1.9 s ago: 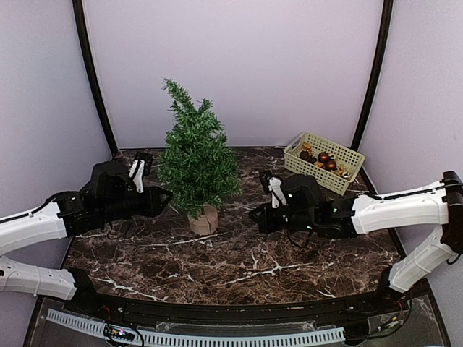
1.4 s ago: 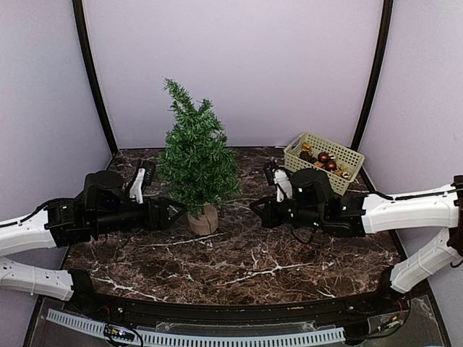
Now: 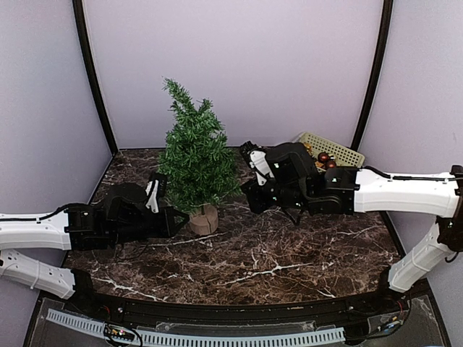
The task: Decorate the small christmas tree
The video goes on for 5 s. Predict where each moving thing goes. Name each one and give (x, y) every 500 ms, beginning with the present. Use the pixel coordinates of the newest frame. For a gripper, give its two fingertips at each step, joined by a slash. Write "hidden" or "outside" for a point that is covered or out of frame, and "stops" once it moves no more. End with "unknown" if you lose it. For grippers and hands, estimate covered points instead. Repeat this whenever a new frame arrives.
small green christmas tree: (198, 165) (198, 165) (198, 165) (194, 163) (190, 159) (188, 156) (189, 155) (193, 154) stops
thin wire fairy light string: (215, 205) (215, 204) (215, 204) (208, 204) (201, 203) (196, 203) (197, 203) (205, 206) stops
robot's left gripper: (187, 217)/(187, 217) (185, 217)/(185, 217) (185, 219)/(185, 219) (174, 209)/(174, 209) (163, 199)/(163, 199) (149, 191)/(161, 192) (161, 208)/(177, 207) (192, 207)/(207, 205) (160, 208)/(179, 203) (169, 207)/(177, 205) (165, 197)/(165, 197)
robot's right gripper: (244, 187)/(244, 187) (242, 184)/(242, 184) (232, 190)/(232, 190) (233, 196)/(233, 196) (227, 205)/(227, 205) (210, 217)/(210, 217) (211, 208)/(211, 208) stops

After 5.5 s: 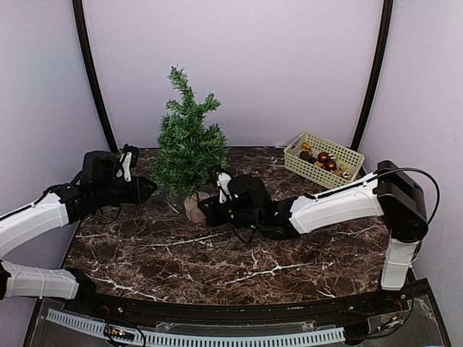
thin wire fairy light string: (203, 204) (221, 205) (231, 205) (231, 205) (231, 205) (231, 205) (231, 205) (230, 205) (229, 205) (229, 203) (226, 194)
robot's left gripper: (152, 187)/(157, 187) (133, 190)/(147, 189) (153, 212)/(166, 210) (169, 208)/(184, 206) (180, 204)/(198, 202) (183, 198)/(196, 196) (185, 199)/(188, 199) (186, 199)/(187, 199) (185, 201)/(186, 201) (178, 200)/(178, 200) (164, 197)/(164, 197)
robot's right gripper: (199, 205)/(201, 205) (218, 218)/(238, 212) (270, 223)/(291, 222) (281, 227)/(301, 228) (258, 221)/(280, 217) (239, 229)/(257, 221) (240, 221)/(255, 216) (243, 219)/(255, 220) (238, 224)/(247, 225) (252, 215)/(252, 215) (257, 189)/(257, 189)

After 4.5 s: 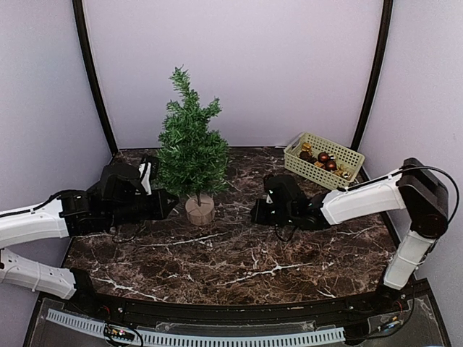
thin wire fairy light string: (229, 202) (226, 194) (225, 189) (224, 185) (224, 181) (224, 177) (225, 180) (223, 187) (222, 192) (221, 196) (221, 198)
robot's left gripper: (176, 199)/(177, 199) (164, 197)/(164, 197) (166, 200)/(166, 200) (166, 202)/(166, 202) stops
robot's right gripper: (253, 212)/(253, 212) (257, 190)/(257, 190) (259, 185)/(259, 185) (254, 176)/(254, 176) (252, 167)/(252, 167) (255, 160)/(256, 160) (257, 157)/(257, 157) (253, 192)/(253, 192) (253, 185)/(253, 185) (244, 195)/(245, 195) (248, 207)/(248, 207)

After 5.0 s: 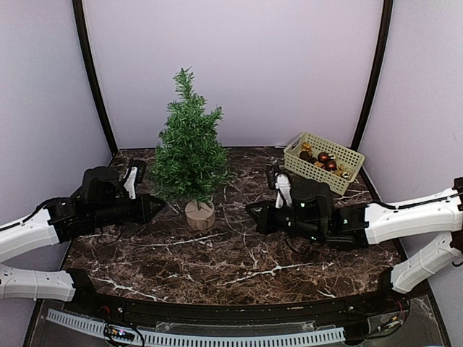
thin wire fairy light string: (221, 199) (223, 191) (223, 182) (221, 170) (217, 165) (216, 163) (213, 169) (206, 177) stops
robot's left gripper: (163, 203)/(163, 203) (163, 204)/(163, 204) (163, 205)/(163, 205) (163, 205)/(163, 205) (162, 207)/(162, 207) (162, 206)/(162, 206) (159, 205)/(159, 205) (154, 194)/(155, 194) (135, 190)/(151, 189) (166, 203)/(183, 200) (173, 203)/(181, 201)
robot's right gripper: (248, 207)/(248, 207) (257, 183)/(257, 183) (256, 169)/(256, 169) (250, 150)/(250, 150) (246, 141)/(246, 141) (241, 134)/(241, 134) (245, 156)/(245, 156) (240, 189)/(240, 189) (237, 188)/(237, 188) (239, 190)/(239, 190) (240, 194)/(240, 194)

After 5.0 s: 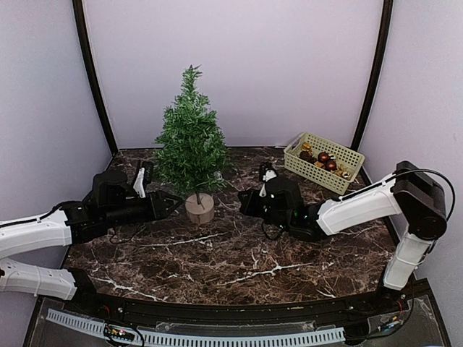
thin wire fairy light string: (207, 178) (207, 178) (207, 178) (206, 179) (207, 182) (205, 184) (204, 185) (203, 186) stops
robot's left gripper: (173, 203)/(181, 201) (169, 215)/(175, 213) (175, 196)/(190, 192) (176, 198)/(177, 198) (163, 205)/(163, 205) (161, 199)/(162, 199) (159, 198)/(159, 198) stops
robot's right gripper: (240, 194)/(240, 194) (239, 200)/(239, 200) (239, 200)/(239, 200) (241, 200)/(241, 200) (240, 208)/(240, 208) (241, 204)/(261, 207) (275, 194)/(298, 195) (284, 228)/(306, 223) (243, 239)/(256, 227) (278, 210)/(278, 210) (310, 206)/(310, 206)

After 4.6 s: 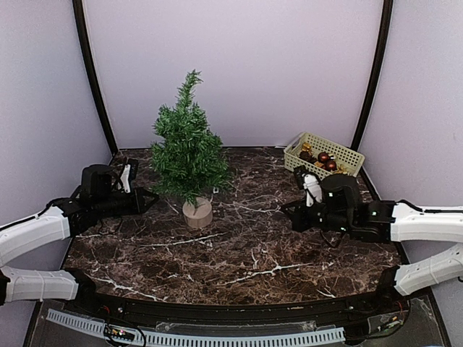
robot's left gripper: (157, 197)/(157, 197) (156, 197)/(156, 197) (155, 198)/(155, 198) (155, 198)/(155, 198) (153, 186)/(154, 186) (132, 189)/(147, 187) (151, 198)/(166, 196) (164, 200)/(178, 196) (169, 199)/(173, 198) (151, 189)/(167, 188) (152, 144)/(165, 156)
robot's right gripper: (282, 208)/(282, 208) (311, 206)/(311, 206) (340, 192)/(340, 192) (332, 207)/(333, 207) (302, 214)/(302, 214) (271, 245)/(288, 243) (275, 215)/(299, 216) (264, 216)/(286, 218) (257, 219)/(261, 219) (308, 147)/(308, 147) (300, 159)/(300, 159)

